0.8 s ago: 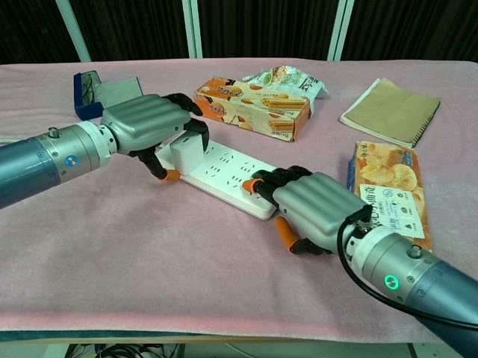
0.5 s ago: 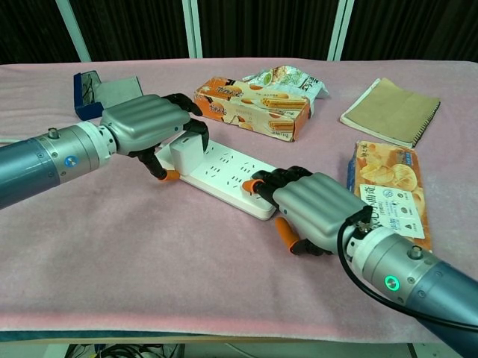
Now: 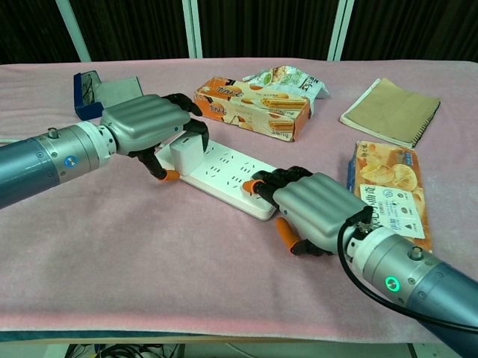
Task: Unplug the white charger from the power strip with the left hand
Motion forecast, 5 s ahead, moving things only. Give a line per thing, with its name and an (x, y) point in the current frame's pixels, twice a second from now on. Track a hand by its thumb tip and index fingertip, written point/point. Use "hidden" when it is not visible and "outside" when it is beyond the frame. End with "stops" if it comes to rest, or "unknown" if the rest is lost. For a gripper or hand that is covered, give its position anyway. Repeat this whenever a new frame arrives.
white charger: (187, 152) (188, 152) (188, 152) (188, 152) (187, 151) (188, 146) (192, 129) (191, 106) (95, 104) (18, 142) (45, 191)
left robot hand: (178, 175)/(205, 148) (179, 175)/(206, 148) (180, 175)/(207, 149) (180, 174)/(206, 150) (178, 173)/(205, 149) (178, 167)/(205, 141) (181, 150)/(208, 119) (184, 130)/(208, 95) (84, 129)/(117, 96) (12, 165)/(42, 136) (0, 175)/(45, 143)
right robot hand: (279, 219)/(243, 186) (280, 219)/(244, 186) (281, 219)/(244, 187) (281, 220)/(244, 187) (280, 221)/(243, 188) (280, 221)/(243, 188) (282, 222)/(244, 189) (283, 223)/(245, 189) (278, 191)/(242, 159) (348, 111)/(311, 75) (441, 96)/(413, 31)

